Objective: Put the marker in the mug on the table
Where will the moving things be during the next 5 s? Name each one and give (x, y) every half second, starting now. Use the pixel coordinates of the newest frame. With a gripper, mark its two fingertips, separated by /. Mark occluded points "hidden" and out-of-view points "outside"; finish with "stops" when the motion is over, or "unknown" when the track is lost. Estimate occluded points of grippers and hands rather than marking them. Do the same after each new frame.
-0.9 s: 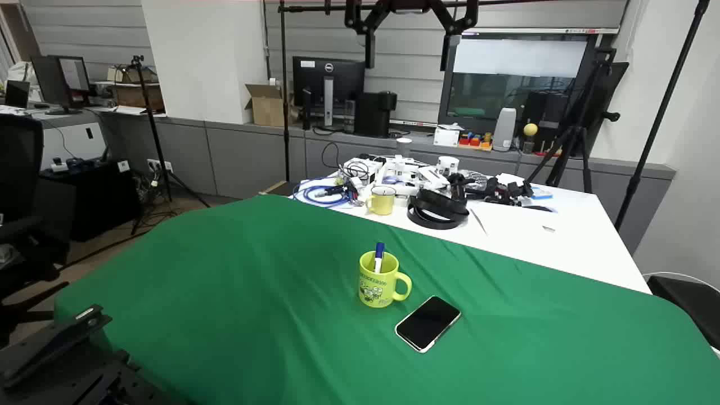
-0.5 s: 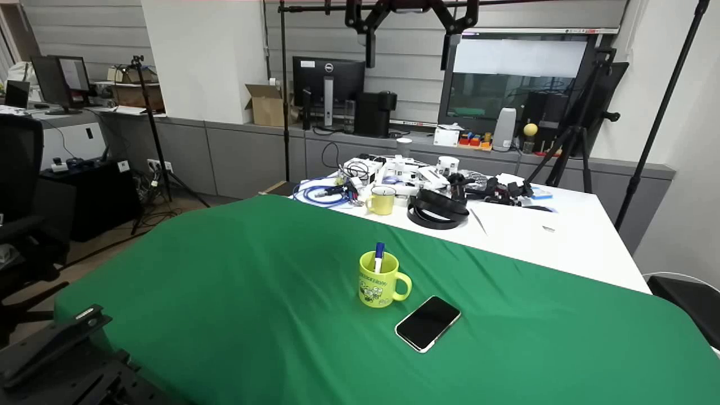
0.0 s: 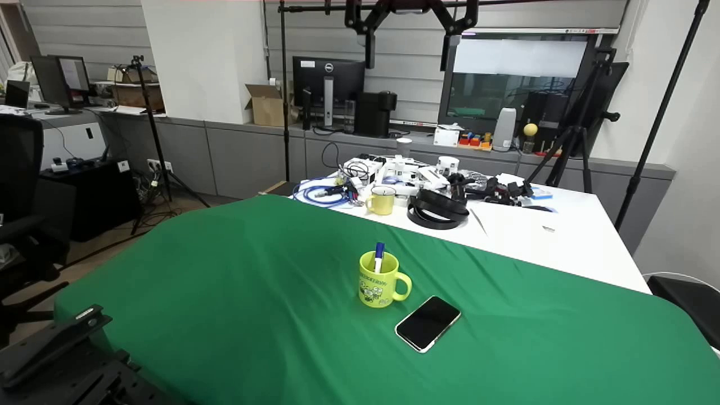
gripper: (442, 69)/(375, 67) (452, 113)/(393, 109) (446, 143)/(400, 142) (422, 156)/(383, 153) (416, 158)/(377, 154) (417, 174)/(379, 171) (419, 203)/(382, 199) (410, 224)/(375, 219) (405, 232)/(370, 226) (397, 234)/(363, 228) (390, 239)/(355, 232)

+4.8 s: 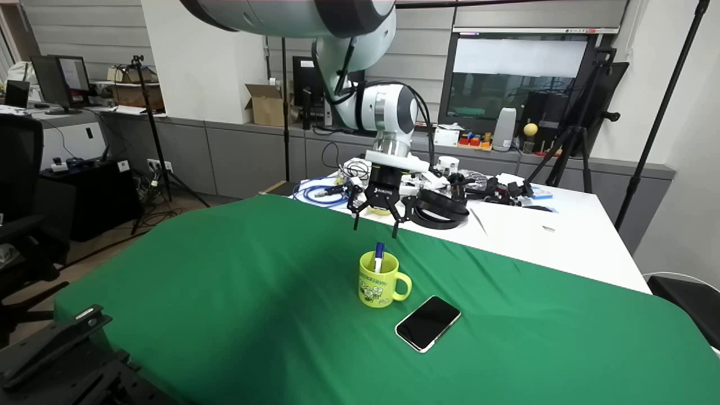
white marker with blue cap: (377, 271) (377, 271) (377, 271) (376, 271) (378, 267) (383, 245) (376, 229) (357, 220) (333, 233) (311, 262) (304, 279)
gripper: (393, 237)/(357, 230) (391, 243)/(356, 236) (391, 247)/(362, 242) (382, 250)/(372, 248) (386, 247)/(377, 245) (393, 224)/(384, 223) (388, 209)/(379, 206) (372, 200)/(364, 196) (346, 214)/(338, 211) (325, 243)/(317, 239) (321, 257)/(311, 252)

